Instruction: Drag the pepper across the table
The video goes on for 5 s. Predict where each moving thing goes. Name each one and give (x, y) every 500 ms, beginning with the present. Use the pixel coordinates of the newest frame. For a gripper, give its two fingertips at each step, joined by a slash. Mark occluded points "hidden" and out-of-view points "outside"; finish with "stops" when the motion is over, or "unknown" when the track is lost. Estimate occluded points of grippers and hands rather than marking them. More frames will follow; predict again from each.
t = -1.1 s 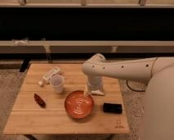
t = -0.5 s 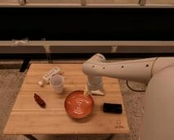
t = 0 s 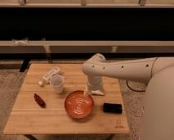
robot's right gripper: (86, 96)/(104, 93) (86, 96)/(104, 93) (86, 96)/(104, 93) (81, 97)/(100, 93) (62, 100)/(82, 91) (43, 98)/(62, 85) (35, 100)/(52, 86) (33, 105)/(49, 90) (33, 109)/(48, 94) (32, 111)/(48, 97) (32, 114)/(47, 100)

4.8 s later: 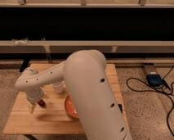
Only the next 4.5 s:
dark red pepper: (40, 101) hidden hidden hidden hidden (51, 103) (61, 106) (65, 108) (67, 108) (68, 108)
orange ceramic bowl: (79, 105) (79, 105) (79, 105) (79, 105) (79, 105) (81, 104) (87, 103) (90, 101) (91, 100) (91, 99)
robot's right gripper: (32, 113)/(47, 98) (36, 112)/(46, 103) (43, 109)/(46, 106) (46, 108)/(49, 105) (51, 110)/(55, 107) (59, 112)/(62, 109) (66, 117)/(71, 112) (67, 122)/(80, 108) (69, 123)/(82, 108) (70, 124)/(83, 108)

